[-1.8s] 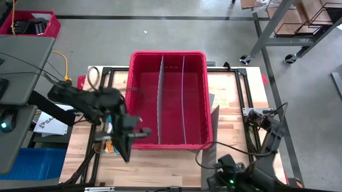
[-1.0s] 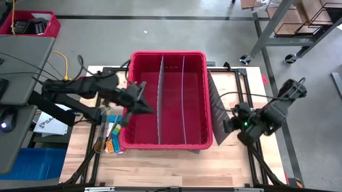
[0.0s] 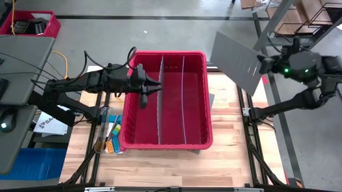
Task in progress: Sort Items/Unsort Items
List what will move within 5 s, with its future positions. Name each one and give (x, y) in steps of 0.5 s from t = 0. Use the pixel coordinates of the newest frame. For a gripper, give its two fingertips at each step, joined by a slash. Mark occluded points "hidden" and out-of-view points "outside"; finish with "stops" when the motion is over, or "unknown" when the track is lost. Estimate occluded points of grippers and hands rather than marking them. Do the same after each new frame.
grey slotted divider: (237, 62) (227, 66) (218, 70) (203, 76) (207, 73) (208, 72) (206, 72) (204, 72) (193, 71) (176, 70) (162, 62)
robot's left gripper: (161, 82)/(162, 86) (157, 61)/(159, 64) (139, 63)/(136, 68) (143, 68)/(142, 73) (135, 68)/(133, 73) (136, 63)/(133, 68) (141, 63)/(137, 68) (149, 66)/(144, 71) (149, 75)/(149, 76) (124, 65)/(124, 66) (126, 48)/(126, 48)
robot's right gripper: (255, 57)/(255, 57) (244, 42)/(244, 42) (244, 46)/(244, 46) (245, 49)/(245, 49) (259, 47)/(259, 47) (260, 47)/(260, 47) (260, 48)/(260, 48) (258, 47)/(258, 47) (253, 50)/(253, 50) (241, 54)/(245, 45) (222, 78)/(228, 67)

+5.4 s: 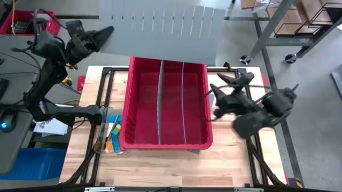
grey slotted divider: (161, 30) (161, 30) (159, 28) (161, 31) (165, 39) (167, 43) (165, 39) (168, 52) (169, 80) (166, 99) (164, 104)
robot's left gripper: (113, 26)/(113, 26) (113, 26)/(113, 26) (112, 25)/(112, 25) (116, 27)/(116, 27) (129, 38)/(129, 37) (118, 36)/(118, 36) (83, 14)/(93, 21) (76, 12)/(88, 20) (109, 43)/(114, 52) (115, 67)/(116, 74) (110, 98)/(111, 98)
robot's right gripper: (211, 83)/(217, 74) (205, 73)/(210, 65) (203, 61)/(208, 53) (206, 49)/(212, 41) (209, 44)/(209, 44) (207, 50)/(207, 50) (211, 50)/(211, 50) (195, 74)/(195, 74) (202, 107)/(202, 107) (203, 117)/(203, 117) (202, 118)/(202, 118)

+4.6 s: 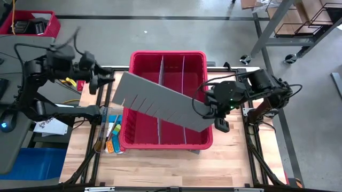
grey slotted divider: (166, 102) (163, 105) (162, 106) (166, 110) (166, 111) (178, 104) (195, 104) (210, 113) (209, 111) (192, 100) (190, 101)
red plastic bin: (167, 100) (167, 100) (167, 100) (171, 101) (176, 102) (179, 102) (179, 102) (179, 102) (179, 102) (186, 104) (197, 108)
grey slotted divider: (183, 100) (183, 100) (183, 100) (186, 100) (191, 100) (193, 100) (193, 100) (193, 100) (193, 100) (200, 102) (209, 103)
grey slotted divider: (160, 100) (160, 100) (160, 100) (163, 100) (168, 101) (170, 101) (170, 101) (170, 101) (170, 101) (177, 105) (189, 110)
robot's left gripper: (113, 73)/(115, 80) (112, 103)/(112, 103) (122, 111)/(122, 111) (131, 112)/(131, 112) (135, 107)/(135, 107) (134, 103)/(134, 103) (134, 100)/(134, 100) (134, 99)/(134, 99) (134, 99)/(134, 99) (147, 101)/(147, 101) (147, 72)/(147, 72)
robot's right gripper: (203, 118)/(203, 118) (203, 118)/(203, 118) (203, 118)/(203, 118) (205, 122)/(205, 122) (207, 125)/(207, 125) (205, 116)/(205, 116) (239, 126)/(239, 126) (240, 133)/(240, 133) (231, 129)/(231, 129) (227, 114)/(227, 114) (226, 114)/(226, 114)

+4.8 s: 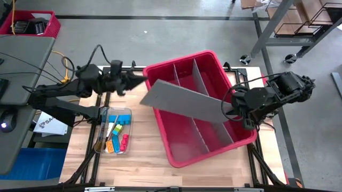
grey slotted divider: (190, 102) (190, 99) (190, 97) (188, 90) (181, 78) (169, 58) (183, 87) (184, 92) (184, 98) (185, 89) (197, 59)
robot's left gripper: (149, 77)/(149, 77) (147, 82)/(147, 82) (113, 89)/(113, 89) (127, 89)/(127, 89) (136, 78)/(136, 78) (130, 76)/(130, 76) (129, 76)/(129, 76) (128, 78)/(128, 78) (134, 83)/(134, 83) (137, 90)/(137, 90) (167, 103)/(167, 103)
robot's right gripper: (226, 114)/(226, 114) (225, 115)/(225, 115) (224, 112)/(224, 112) (224, 111)/(224, 111) (210, 111)/(210, 111) (181, 85)/(181, 85) (215, 109)/(215, 109) (217, 111)/(217, 111) (218, 112)/(218, 112) (220, 99)/(220, 99) (230, 73)/(230, 73)

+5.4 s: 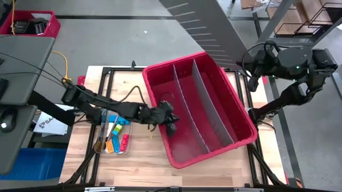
grey slotted divider: (211, 32) (209, 30) (208, 29) (187, 53) (194, 42) (192, 45) (193, 45) (204, 49) (224, 68) (238, 89) (223, 103)
red plastic bin: (197, 108) (196, 109) (174, 118) (171, 119) stops
grey slotted divider: (209, 103) (208, 105) (191, 117) (188, 120) stops
grey slotted divider: (189, 110) (186, 111) (167, 116) stops
robot's left gripper: (181, 119)/(181, 119) (167, 134)/(167, 134) (152, 123)/(152, 123) (150, 111)/(150, 111) (138, 98)/(138, 98) (147, 107)/(147, 107) (146, 104)/(146, 104) (145, 94)/(145, 95) (144, 88)/(144, 89) (148, 86)/(149, 87) (150, 88)/(150, 89)
robot's right gripper: (236, 63)/(236, 63) (236, 60)/(236, 60) (235, 64)/(235, 64) (219, 83)/(219, 83) (222, 74)/(222, 74) (224, 74)/(224, 74) (224, 78)/(224, 78) (222, 83)/(222, 83) (241, 85)/(241, 85) (242, 109)/(242, 109) (225, 121)/(227, 121)

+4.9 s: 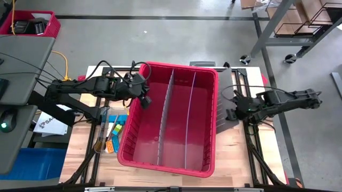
grey slotted divider: (223, 101) (222, 109) (223, 110) (224, 110) (224, 110) (224, 110) (225, 111) (228, 114) stops
grey slotted divider: (188, 120) (188, 120) (188, 120) (188, 120) (188, 120) (189, 120) (189, 119) (180, 111) (176, 89) (190, 50) (201, 19)
robot's left gripper: (149, 87)/(150, 88) (150, 89)/(150, 90) (149, 100)/(149, 100) (149, 104)/(149, 104) (149, 105)/(149, 105) (149, 104)/(149, 104) (149, 102)/(149, 102) (151, 101)/(151, 101) (145, 74)/(145, 74) (80, 6)/(83, 10) (133, 45)/(137, 55)
robot's right gripper: (225, 120)/(227, 120) (240, 117)/(243, 115) (203, 98)/(204, 90) (195, 114)/(191, 108) (190, 110)/(186, 104) (188, 113)/(184, 108) (193, 113)/(193, 113) (192, 101)/(192, 101) (197, 82)/(197, 82) (203, 43)/(203, 43) (222, 2)/(222, 2)

